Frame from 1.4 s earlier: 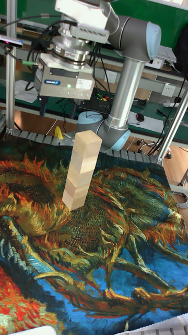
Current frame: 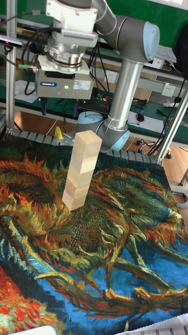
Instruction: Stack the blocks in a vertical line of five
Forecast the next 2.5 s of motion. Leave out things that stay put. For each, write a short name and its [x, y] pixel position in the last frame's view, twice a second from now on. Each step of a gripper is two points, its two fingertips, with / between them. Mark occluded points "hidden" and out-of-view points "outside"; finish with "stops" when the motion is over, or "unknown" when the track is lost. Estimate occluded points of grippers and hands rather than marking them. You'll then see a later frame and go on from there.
parallel robot gripper: [44, 115]/[74, 117] [41, 112]/[71, 114] [37, 111]/[68, 115] [34, 111]/[65, 116] [33, 112]/[63, 116] [32, 112]/[63, 116]

